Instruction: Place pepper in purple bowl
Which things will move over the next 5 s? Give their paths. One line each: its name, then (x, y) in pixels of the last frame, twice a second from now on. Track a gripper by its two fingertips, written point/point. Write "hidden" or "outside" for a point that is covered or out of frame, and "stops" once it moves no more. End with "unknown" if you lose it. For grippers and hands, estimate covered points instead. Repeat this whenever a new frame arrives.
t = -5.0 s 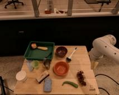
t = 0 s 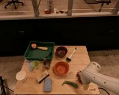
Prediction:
robot's right gripper: (85, 89)/(80, 75) (85, 90)/(79, 75) (84, 90)/(79, 76) (84, 91)/(79, 76) (83, 91)/(78, 77) (81, 91)/(76, 77) (79, 92)/(75, 77) (78, 92)/(73, 77) (76, 89)/(72, 80) (74, 84)/(74, 83) (75, 83)/(74, 82)

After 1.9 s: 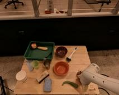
green chili pepper: (70, 84) (70, 84) (70, 84) (70, 84) (70, 83) (70, 84) (70, 85) (70, 83) (70, 81) (70, 79) (69, 76)
robot's right gripper: (84, 91)/(78, 77) (81, 91)/(76, 77) (79, 92)/(75, 77) (78, 92)/(73, 77) (76, 90)/(72, 79) (74, 85)/(73, 82) (75, 83)/(74, 83) (75, 83)/(75, 82) (76, 80)/(75, 79) (74, 78)/(74, 77) (73, 75)/(72, 74)

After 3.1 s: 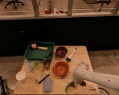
green chili pepper: (70, 85) (70, 83) (70, 81) (70, 78) (69, 76) (69, 74) (69, 71) (69, 69) (68, 67) (68, 64) (68, 62)
robot's right gripper: (75, 83)/(74, 82) (75, 82)/(75, 81) (76, 80)/(76, 79) (74, 77)/(73, 76) (72, 74)/(72, 74) (72, 72)/(71, 71) (71, 70)/(71, 69) (71, 67)/(70, 66) (71, 65)/(70, 64) (71, 63)/(71, 62) (72, 61)/(72, 60)

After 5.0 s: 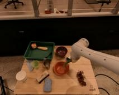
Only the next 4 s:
green chili pepper: (68, 62) (67, 61) (67, 60) (66, 59) (65, 58) (65, 57) (64, 56) (63, 55) (63, 54)
robot's right gripper: (72, 61)/(72, 60) (73, 58)/(72, 57) (73, 56)/(72, 55) (71, 54)/(71, 53) (70, 52)/(69, 52) (67, 51)/(67, 51) (66, 51)/(66, 51) stops

